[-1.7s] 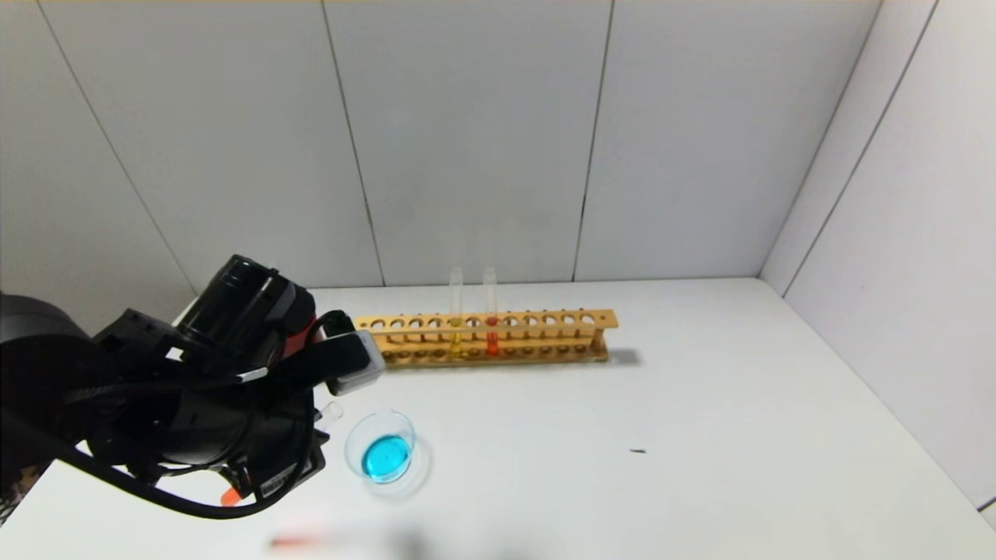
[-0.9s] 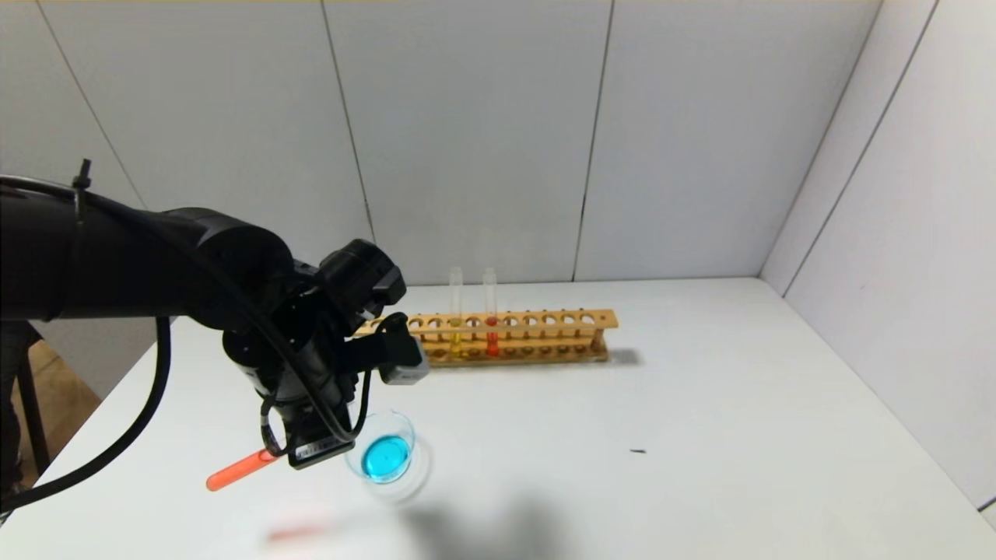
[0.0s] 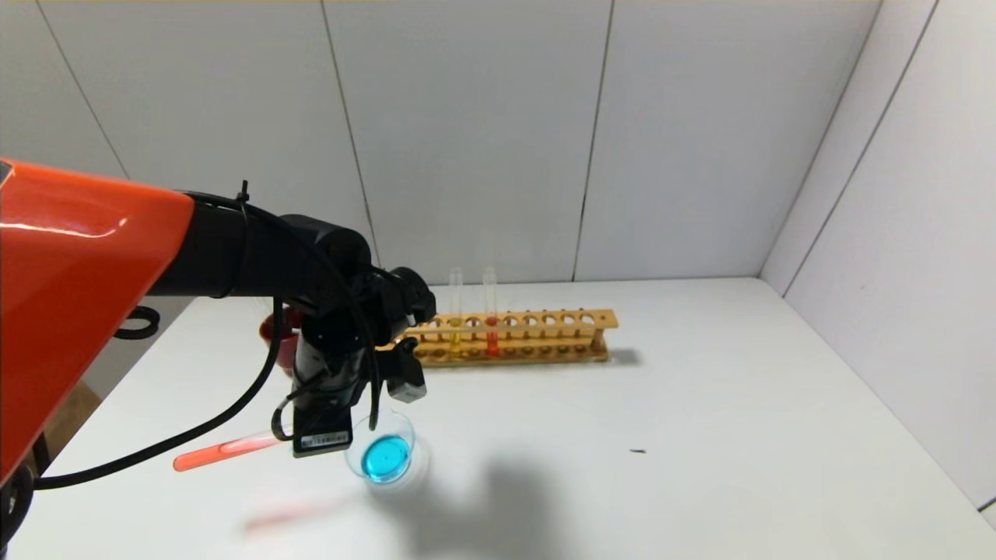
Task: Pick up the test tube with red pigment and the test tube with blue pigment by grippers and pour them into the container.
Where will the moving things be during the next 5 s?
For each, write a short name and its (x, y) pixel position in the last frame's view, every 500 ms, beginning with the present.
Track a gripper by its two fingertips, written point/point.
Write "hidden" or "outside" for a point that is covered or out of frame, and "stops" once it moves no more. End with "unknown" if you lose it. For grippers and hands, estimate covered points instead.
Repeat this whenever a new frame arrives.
glass test tube with red pigment: (275, 440) (281, 438) (287, 435) (293, 432) (301, 425) (307, 420) (310, 417) (309, 418) (306, 417) (300, 420) (273, 440)
robot's left gripper: (316, 422)/(317, 434) (318, 425)/(318, 437) (330, 425)/(330, 437) (334, 421)/(333, 433) (337, 416)/(336, 428) (344, 417)/(342, 428) (347, 421)/(345, 433) (343, 423)/(340, 435) (334, 420)/(331, 432) stops

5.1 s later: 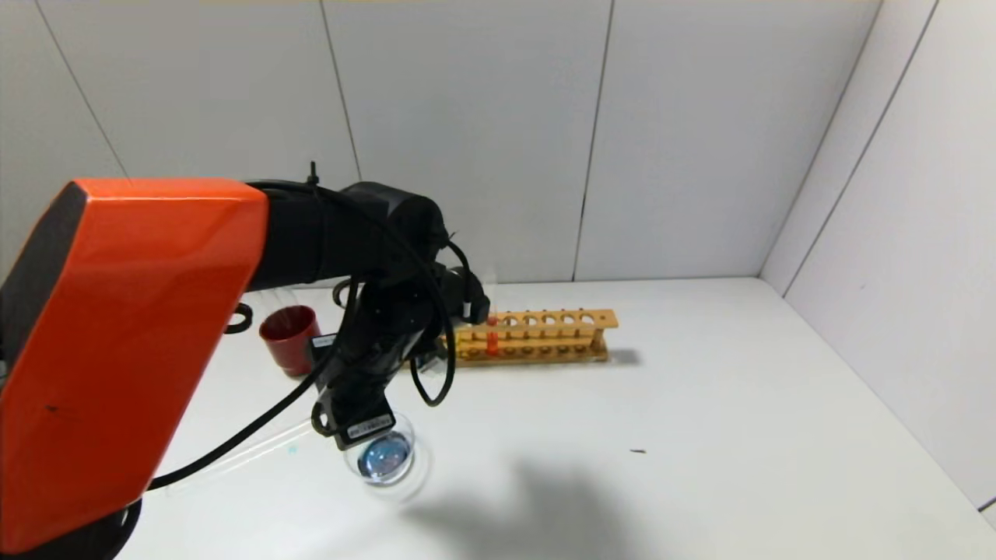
glass test tube with red pigment: (263, 448) (242, 456) (238, 409) (243, 328) (252, 265) (273, 236) (278, 271) (278, 286) (285, 302) (288, 311) (290, 313)
robot's left gripper: (325, 416)/(329, 428) (291, 397)/(303, 405) (253, 348)/(268, 350) (236, 276)/(250, 275) (239, 225)/(252, 223) (258, 204)/(269, 201) (264, 237)/(275, 234) (262, 246)/(273, 243) (272, 265)/(282, 262) (276, 281)/(286, 277) (267, 286)/(291, 278)

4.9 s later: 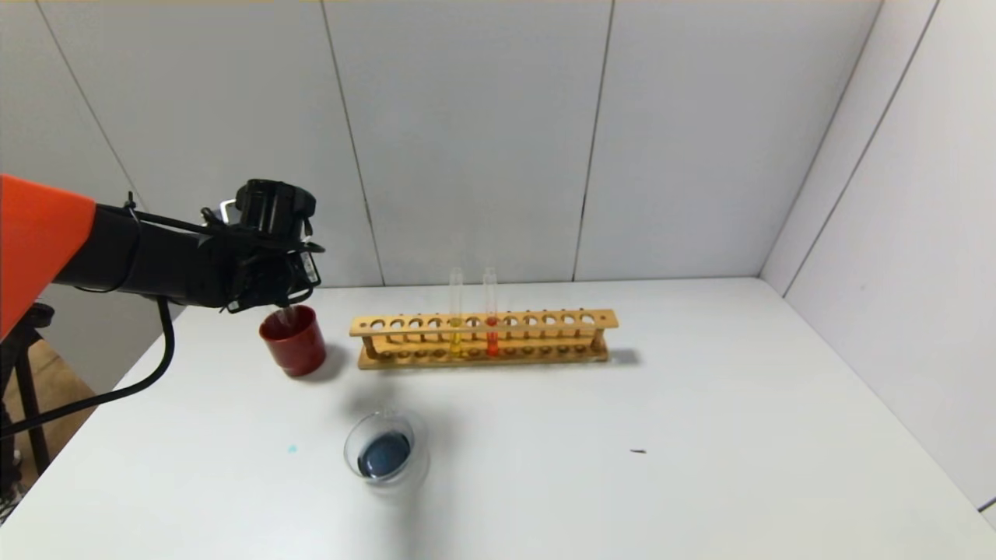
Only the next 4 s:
robot's left gripper: (270, 285)/(289, 279) (240, 285)/(304, 266) (198, 256)/(282, 240) (93, 234)/(204, 235) outside/(78, 331) outside/(11, 503) outside outside outside

